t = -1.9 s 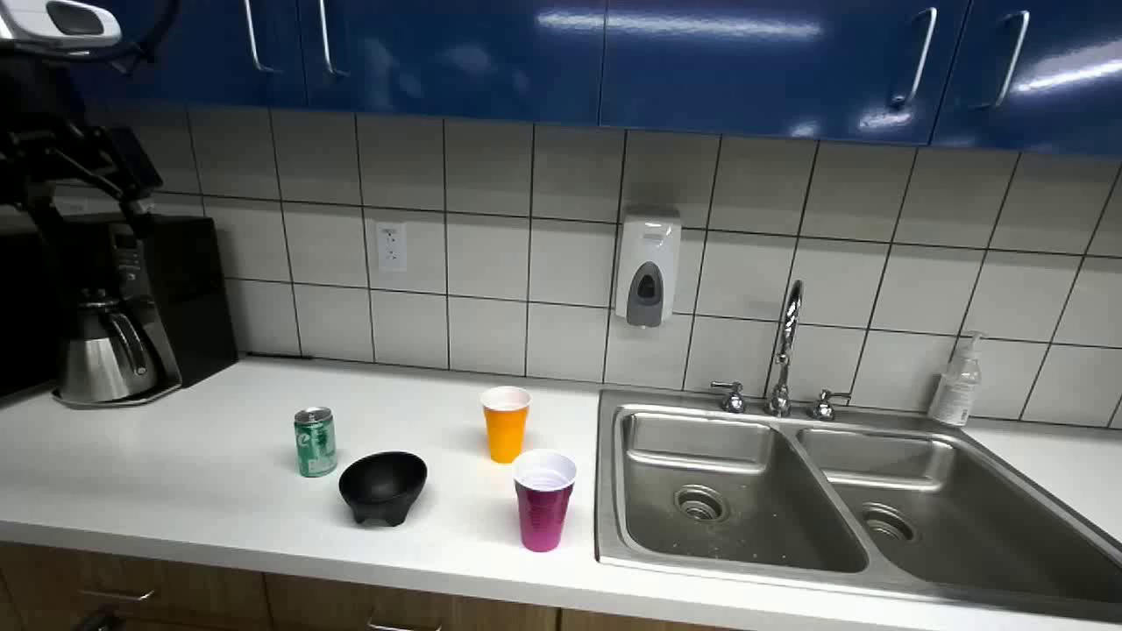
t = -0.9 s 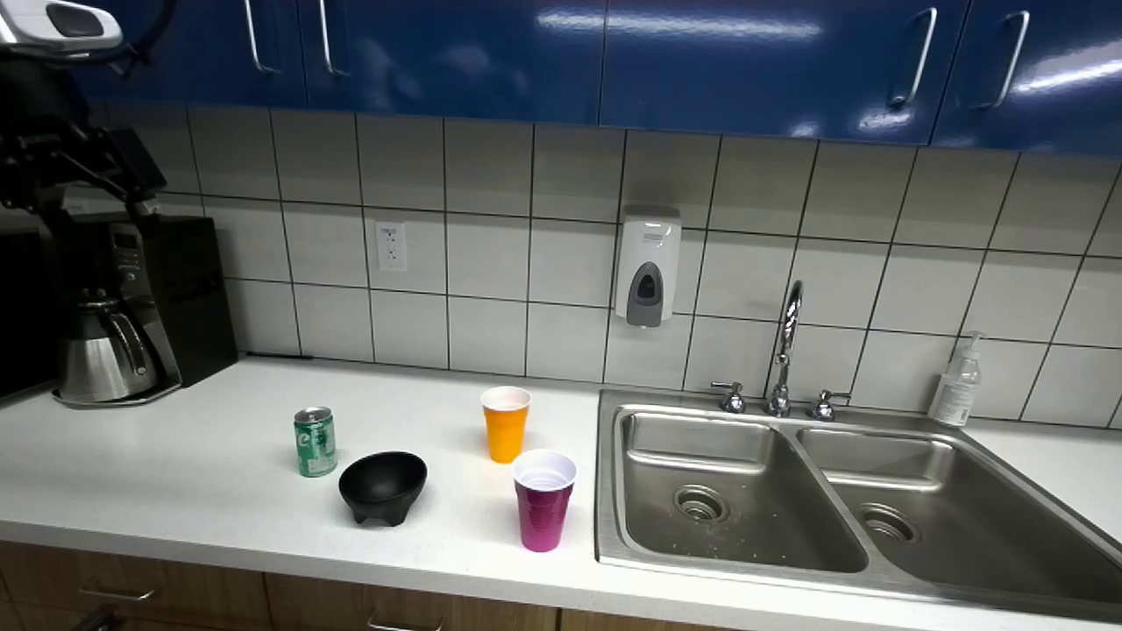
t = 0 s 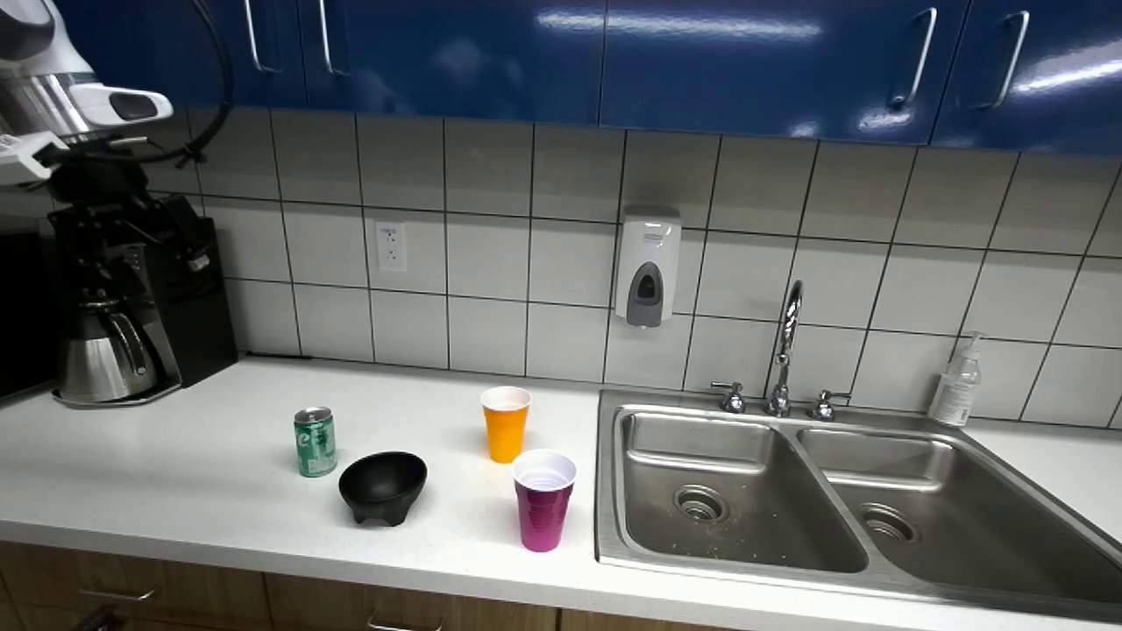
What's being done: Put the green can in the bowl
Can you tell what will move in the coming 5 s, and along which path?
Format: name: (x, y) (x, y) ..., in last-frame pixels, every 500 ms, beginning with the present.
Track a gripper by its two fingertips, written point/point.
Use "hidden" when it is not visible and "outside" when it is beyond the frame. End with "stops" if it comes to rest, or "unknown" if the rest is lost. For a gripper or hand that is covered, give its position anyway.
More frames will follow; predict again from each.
gripper: (207, 287)/(141, 294) (242, 322)/(179, 326) (263, 346)/(200, 349) (289, 364)/(229, 366) (307, 377)/(252, 378) (322, 388)/(269, 389) (328, 402)/(277, 403) (334, 415)/(283, 414) (336, 426)/(287, 424) (339, 436)/(289, 433) (337, 442)/(299, 440)

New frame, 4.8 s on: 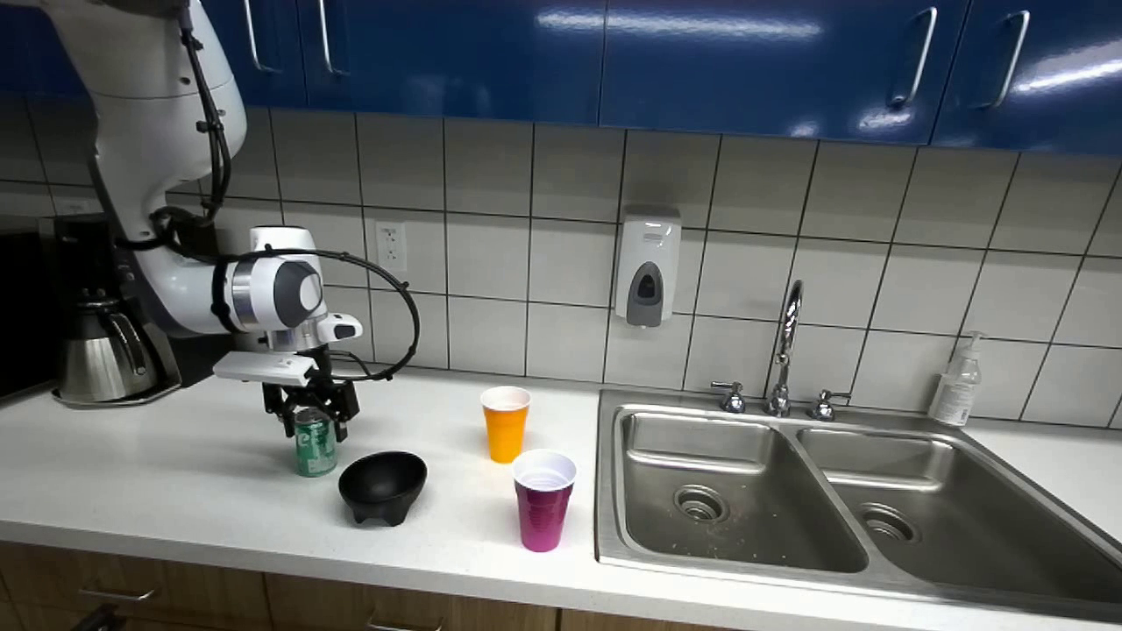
green soda can: (316, 442) (316, 442) (314, 440) (310, 427) (308, 415) (307, 407) (306, 399) (308, 398) (319, 406) (337, 416) (351, 424)
gripper: (341, 438)/(293, 436) (335, 442)/(302, 440) (332, 441)/(299, 439) (331, 431)/(297, 430) (325, 406)/(291, 407) (326, 393)/(291, 395) (326, 393)/(289, 396) (327, 395)/(289, 398) (341, 403)/(302, 405) (361, 414)/(321, 415) (375, 424)/(334, 425)

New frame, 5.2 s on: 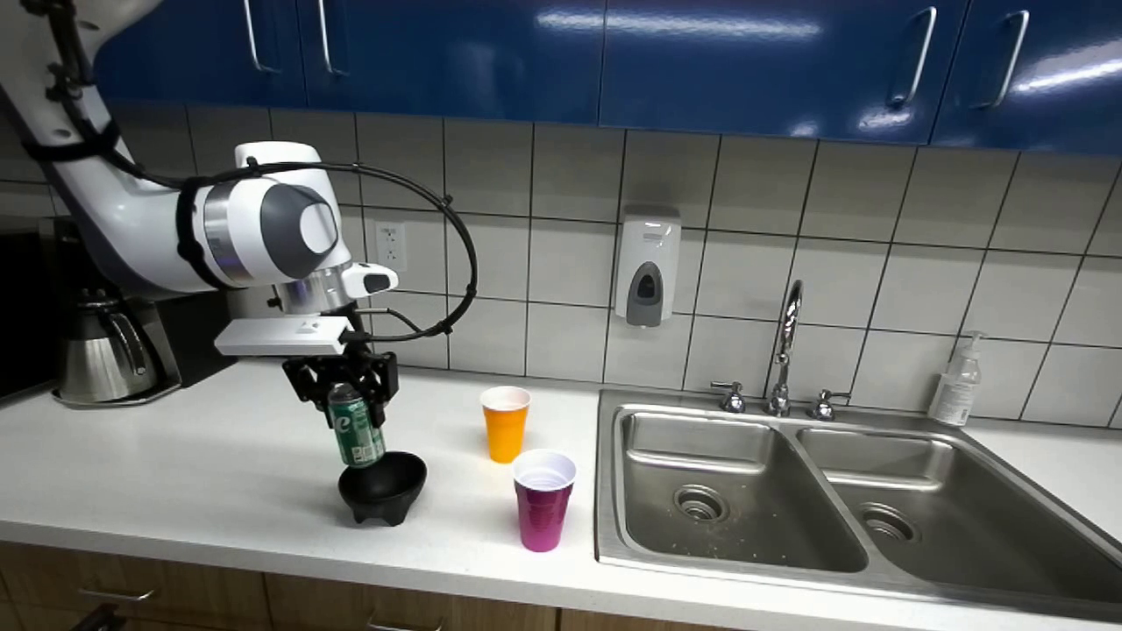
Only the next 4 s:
green soda can: (356, 426) (358, 436) (368, 449) (375, 463) (384, 471) stops
gripper: (378, 424)/(338, 425) (380, 433)/(339, 435) (390, 448)/(350, 450) (397, 463)/(358, 464) (405, 464)/(355, 465) (411, 450)/(353, 452) (407, 422)/(349, 424) (372, 419)/(310, 421) (319, 416)/(250, 418)

